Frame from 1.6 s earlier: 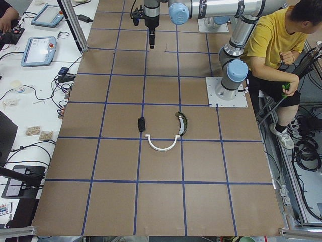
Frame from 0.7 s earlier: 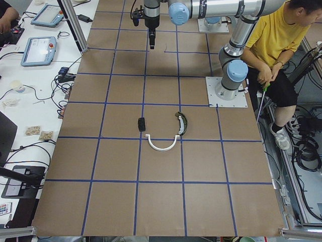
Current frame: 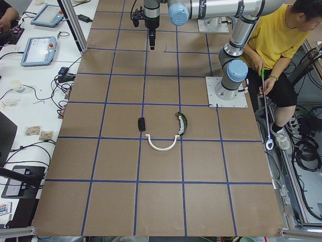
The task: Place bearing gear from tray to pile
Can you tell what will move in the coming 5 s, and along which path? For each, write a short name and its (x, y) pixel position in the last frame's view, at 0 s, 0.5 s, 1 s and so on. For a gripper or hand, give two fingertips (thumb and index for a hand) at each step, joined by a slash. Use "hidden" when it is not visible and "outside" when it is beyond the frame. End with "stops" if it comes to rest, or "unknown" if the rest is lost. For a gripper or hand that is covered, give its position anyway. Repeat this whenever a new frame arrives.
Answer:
green-handled reacher tool: (266, 108) (275, 88) (283, 68) (288, 53) (293, 44) (299, 46) (289, 60) (276, 78) (263, 96) (263, 93) (262, 90)
hand of person in yellow on the left: (263, 68)/(260, 75) (255, 58)/(252, 64) (247, 49)/(245, 53) (260, 44)/(258, 50) (274, 42)/(270, 48) (290, 43)/(284, 48) (286, 47)/(280, 53) (277, 53)/(272, 58) (269, 59)/(265, 63) (269, 63)/(265, 66) (269, 66)/(265, 70)
hand of person in yellow on the right: (264, 87)/(262, 94) (268, 73)/(265, 79) (274, 60)/(270, 64) (296, 51)/(299, 55) (312, 49)/(317, 52) (317, 54)/(321, 57) (302, 65)/(304, 69) (282, 78)/(282, 83) (262, 90)/(261, 96) stops
robot's right gripper: outside outside outside outside outside outside outside outside outside outside (150, 16)/(150, 14)

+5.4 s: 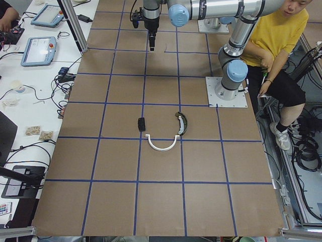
small black bearing gear: hidden hidden (158, 54) (158, 54) (158, 54) (158, 54) (158, 54) (158, 54) (158, 54) (154, 56) (148, 59)
green-handled reacher tool: (262, 88) (263, 89) (263, 90) (263, 94) (264, 102) (266, 115) (267, 125) (264, 121) (261, 116) stops
hand of person in yellow on the left: (269, 69)/(265, 72) (270, 69)/(266, 72) (272, 70)/(267, 73) (273, 70)/(268, 73) (272, 74)/(268, 77) (270, 81)/(266, 86) (268, 88)/(264, 93) (267, 91)/(262, 97) (265, 95)/(261, 100) (271, 77)/(268, 80) (280, 52)/(279, 51)
hand of person in yellow on the right: (261, 91)/(259, 97) (261, 91)/(259, 97) (262, 91)/(260, 97) (264, 92)/(262, 97) (266, 92)/(264, 98) (268, 91)/(266, 97) (269, 91)/(268, 97) (268, 90)/(267, 96) stops
robot's left gripper: (152, 51)/(152, 41) (152, 53)/(152, 43) (152, 55)/(152, 45) (152, 52)/(152, 42) (152, 51)/(153, 43) (154, 53)/(156, 45) (156, 56)/(158, 48) (158, 58)/(160, 51) (158, 59)/(160, 52) (159, 57)/(159, 55) (156, 56)/(156, 54)
robot's right gripper: (155, 37)/(154, 35) (160, 52)/(159, 50) (153, 37)/(151, 31) (153, 4)/outside outside outside outside outside outside stops

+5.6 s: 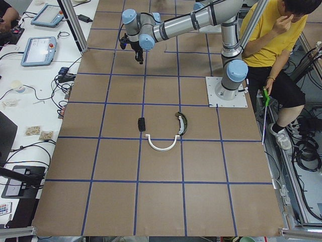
small black bearing gear: (141, 63) (142, 87) (146, 108) (154, 123) (155, 125) stops
small black bearing gear: hidden hidden hidden (146, 16) (150, 32) (155, 48) (157, 56) stops
hand of person in yellow on the left: (290, 20)/(293, 15) (289, 20)/(292, 16) (288, 21)/(291, 16) (287, 21)/(290, 16) (288, 21)/(291, 16) (288, 21)/(292, 16) (289, 21)/(293, 17) (288, 22)/(291, 17) (288, 23)/(291, 18) (293, 24)/(296, 22) (297, 26)/(302, 25)
robot's left gripper: (142, 64)/(142, 61) (138, 83)/(138, 80) (150, 114)/(150, 111) (155, 124)/(155, 121) (157, 127)/(156, 123) (157, 130)/(156, 120) (151, 126)/(150, 114) (135, 90)/(136, 80) (140, 66)/(141, 57) (146, 59)/(147, 50) (152, 59)/(154, 51)
robot's right gripper: outside outside outside (146, 16)/(145, 14) (154, 46)/(153, 44) (157, 54)/(157, 52) (149, 31)/(148, 24) outside outside stops

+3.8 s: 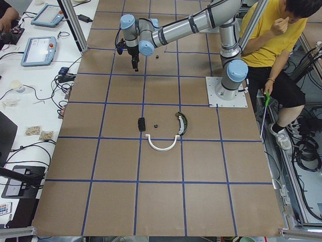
small black bearing gear: (157, 56) (157, 56) (157, 56) (157, 56) (157, 56) (157, 56) (157, 56) (151, 64) (143, 78) (150, 105) (154, 115)
hand of person in yellow on the left: (287, 22)/(289, 17) (291, 24)/(294, 21) (296, 25)/(300, 24) (296, 30)/(301, 31) (293, 38)/(297, 40) (290, 47)/(292, 51) (273, 78)/(270, 84) (267, 87)/(264, 94) stops
robot's left gripper: (138, 71)/(138, 62) (145, 59)/(146, 51) (151, 59)/(152, 51) (156, 60)/(157, 52) (158, 62)/(159, 54) (158, 60)/(159, 56) (158, 58)/(158, 56) (152, 60)/(152, 58) (143, 78)/(143, 76) (151, 106)/(151, 103) (158, 117)/(158, 114)

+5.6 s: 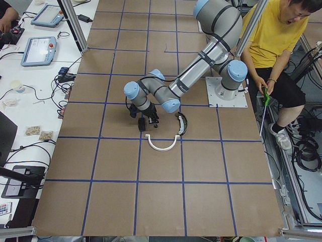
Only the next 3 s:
robot's left gripper: (158, 122)/(158, 119) (158, 123)/(158, 120) (157, 125)/(157, 118) (149, 117)/(149, 106) (139, 81)/(139, 70) (146, 52)/(147, 42) (157, 49)/(158, 39)

